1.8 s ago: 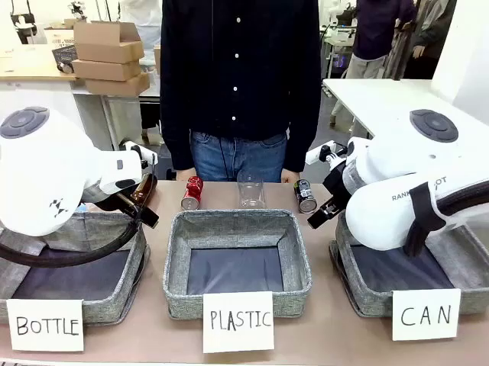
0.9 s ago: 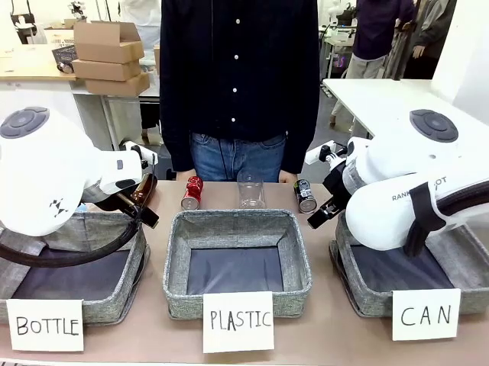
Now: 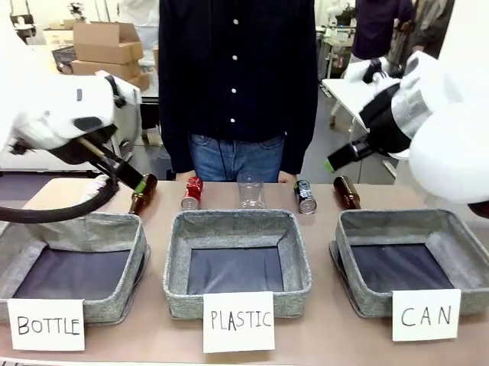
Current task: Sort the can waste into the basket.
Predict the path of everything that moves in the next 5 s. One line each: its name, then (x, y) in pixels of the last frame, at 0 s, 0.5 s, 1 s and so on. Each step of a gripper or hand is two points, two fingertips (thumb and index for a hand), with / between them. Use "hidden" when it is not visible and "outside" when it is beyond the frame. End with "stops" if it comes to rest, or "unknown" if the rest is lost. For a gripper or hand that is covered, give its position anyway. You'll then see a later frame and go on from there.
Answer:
large clear plastic bottle: (251, 194) (251, 194) (250, 193) (249, 191) (245, 122) (239, 19) hidden (220, 229) (232, 254) (237, 264) (237, 264)
hand on the left: (193, 185)/(186, 191) (193, 185)/(186, 191) (192, 184)/(184, 191) (190, 183)/(182, 190) (188, 182)/(181, 189) (188, 182)/(181, 189) (186, 182)/(180, 189) (185, 181)/(178, 188) (182, 181)/(174, 188) (176, 182)/(168, 188) (167, 182)/(160, 188)
hand on the right: (279, 185)/(286, 191) (278, 185)/(286, 191) (261, 182)/(274, 188) (243, 179)/(262, 185) (228, 110)/(252, 110) (221, 9)/(246, 0) outside (222, 201)/(252, 230) (245, 166)/(254, 182) (255, 163)/(258, 172) (257, 181)/(264, 187)
robot's left gripper: (139, 188)/(108, 167) (144, 178)/(124, 163) (64, 129)/(86, 138) (50, 127)/(75, 144) (43, 123)/(71, 140) (64, 127)/(81, 144) (156, 131)/(148, 147) (154, 129)/(146, 146) (155, 130)/(147, 147) (178, 143)/(161, 157) (202, 177)/(178, 187)
robot's right gripper: (361, 154)/(328, 166) (373, 162)/(344, 158) (438, 150)/(434, 114) (443, 154)/(435, 119) (446, 156)/(439, 119) stops

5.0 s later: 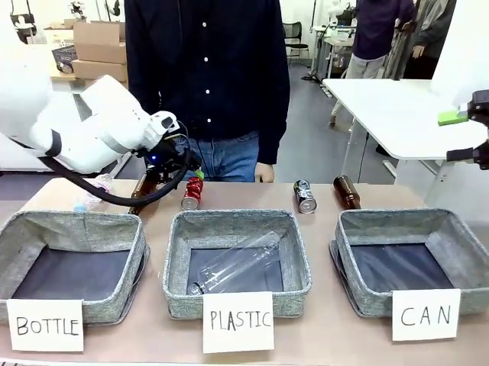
red can: (192, 193) (192, 193) (192, 193) (194, 193) (200, 194) (212, 197) (224, 200) (236, 204) (248, 207) (260, 210) (321, 202)
hand on the left: (167, 182)/(160, 188) (165, 183)/(158, 189) (167, 183)/(160, 189) (177, 183)/(170, 189) (184, 182)/(177, 189) stops
hand on the right: (257, 181)/(264, 187) (255, 181)/(262, 188) (256, 181)/(263, 188) (312, 174)/(325, 184) (345, 170)/(363, 181) outside outside outside outside outside outside
robot's left gripper: (202, 177)/(178, 187) (210, 180)/(185, 188) (206, 187)/(188, 191) (204, 186)/(193, 189) (211, 178)/(195, 182) (221, 119)/(209, 130) (218, 116)/(208, 129) (218, 116)/(208, 129) (233, 126)/(223, 137) (287, 191)/(270, 188) (362, 202)/(349, 186)

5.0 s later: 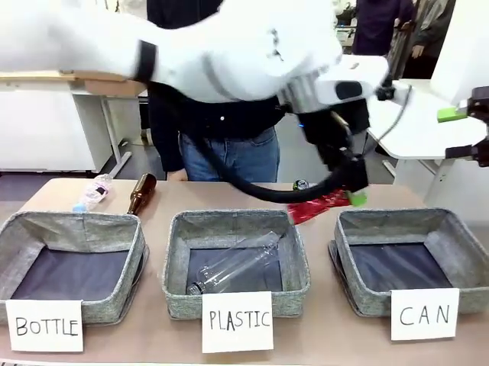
red can: (321, 202) (383, 233) (394, 250) (400, 271) (403, 279) stops
hand on the left: (186, 183)/(179, 190) (187, 183)/(180, 190) (185, 183)/(178, 190) (186, 183)/(179, 190) (186, 183)/(180, 190) (187, 183)/(180, 190) (187, 183)/(180, 190) (187, 183)/(180, 190) (188, 183)/(181, 190) (192, 182)/(184, 188) (202, 91)/(193, 93)
robot's left gripper: (362, 202)/(349, 186) (425, 237)/(411, 222) (438, 247)/(422, 230) (431, 243)/(409, 219) (335, 240)/(318, 220) (264, 248)/(249, 233) (227, 214)/(211, 209) (161, 217)/(157, 220) (191, 205)/(182, 210) (83, 152)/(91, 183) (98, 157)/(103, 187)
robot's right gripper: (447, 154)/(439, 117) outside outside outside outside outside outside outside outside (439, 156)/(430, 107) (444, 157)/(434, 108)

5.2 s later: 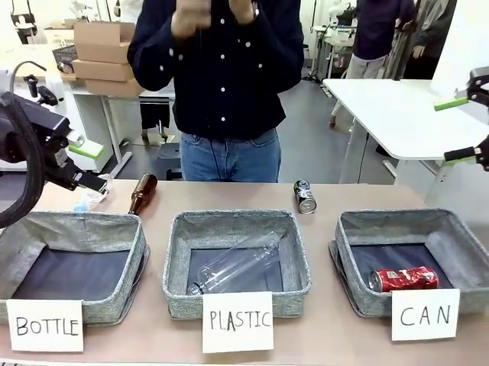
black and green can: (305, 196) (305, 196) (305, 196) (305, 196) (305, 196) (305, 196) (305, 196) (305, 196) (306, 197) (318, 184) (398, 201)
brown glass bottle: hidden (182, 2) (119, 158) (73, 274) (79, 268) stops
brown glass bottle: (142, 194) (142, 194) (142, 194) (142, 194) (142, 194) (142, 194) (142, 194) (167, 146) (228, 26) hidden (180, 61)
hand on the left: (206, 2)/(197, 0) (181, 1)/(169, 0) (127, 154)/(104, 166) (94, 253)/(49, 277) (189, 162)/(181, 168) (174, 179)/(167, 186) (169, 176)/(156, 182) (184, 126)/(165, 128) (237, 23)/(224, 21) outside (197, 67)/(161, 44)
hand on the right: outside (248, 145)/(249, 155) (261, 165)/(264, 170) (270, 181)/(276, 183) (263, 181)/(269, 187) (259, 181)/(266, 186) (261, 181)/(267, 185) (267, 182)/(274, 188) (277, 182)/(283, 188) stops
robot's right gripper: (445, 156)/(435, 106) (437, 157)/(425, 110) (364, 157)/(334, 138) (350, 154)/(320, 141) (336, 155)/(307, 145) (316, 175)/(289, 172) (319, 196)/(292, 196) (307, 199)/(300, 199) (311, 199)/(297, 200) (317, 190)/(303, 190) (402, 193)/(387, 192)

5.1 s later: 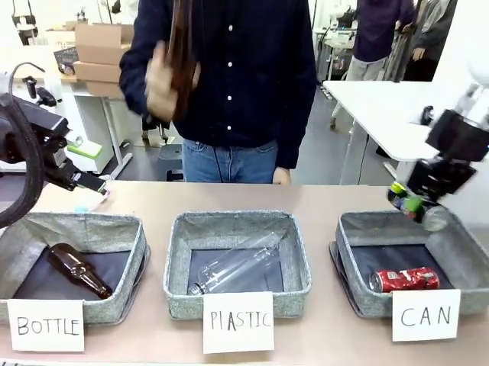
black and green can: (417, 207) (400, 231) (384, 256) stops
brown glass bottle: (78, 269) (76, 270) (73, 271) (54, 278) (46, 281) (52, 279) stops
brown glass bottle: (180, 61) (147, 164) (113, 268) (98, 270) (89, 274) stops
small plastic bottle with blue cap: (94, 194) (94, 194) (94, 194) (94, 194) (94, 194) (94, 194) (94, 194) (142, 179) hidden hidden (202, 215)
hand on the left: (197, 67)/(161, 44) (162, 162)/(130, 161) (127, 257)/(99, 278) (158, 169)/(147, 179) (179, 182)/(170, 188) (176, 180)/(168, 187) (155, 177)/(141, 176) (155, 174)/(127, 173) outside outside (219, 210)/(188, 229)
hand on the right: (274, 185)/(281, 191) (273, 183)/(279, 187) (271, 181)/(277, 183) (268, 181)/(274, 186) (262, 181)/(269, 185) (260, 181)/(267, 187) (265, 181)/(271, 187) (272, 182)/(279, 187) (275, 182)/(281, 186) (277, 182)/(282, 184) (278, 182)/(284, 183)
robot's right gripper: (421, 205)/(406, 204) (441, 218)/(413, 218) (441, 213)/(411, 214) (411, 186)/(390, 168) (393, 159)/(385, 125) (398, 165)/(386, 135) stops

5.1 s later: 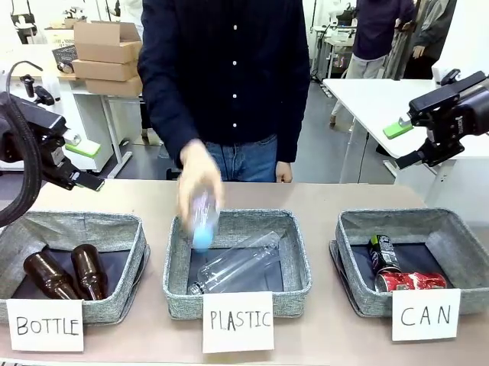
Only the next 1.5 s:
small plastic bottle with blue cap: (202, 215) (191, 264) (190, 268) (190, 268)
hand on the left: (219, 210)/(188, 229) (210, 213)/(188, 232) (197, 186)/(188, 196) (174, 183)/(166, 190)
hand on the right: (278, 181)/(284, 182) (277, 181)/(283, 182) (266, 182)/(272, 187) (261, 181)/(268, 185)

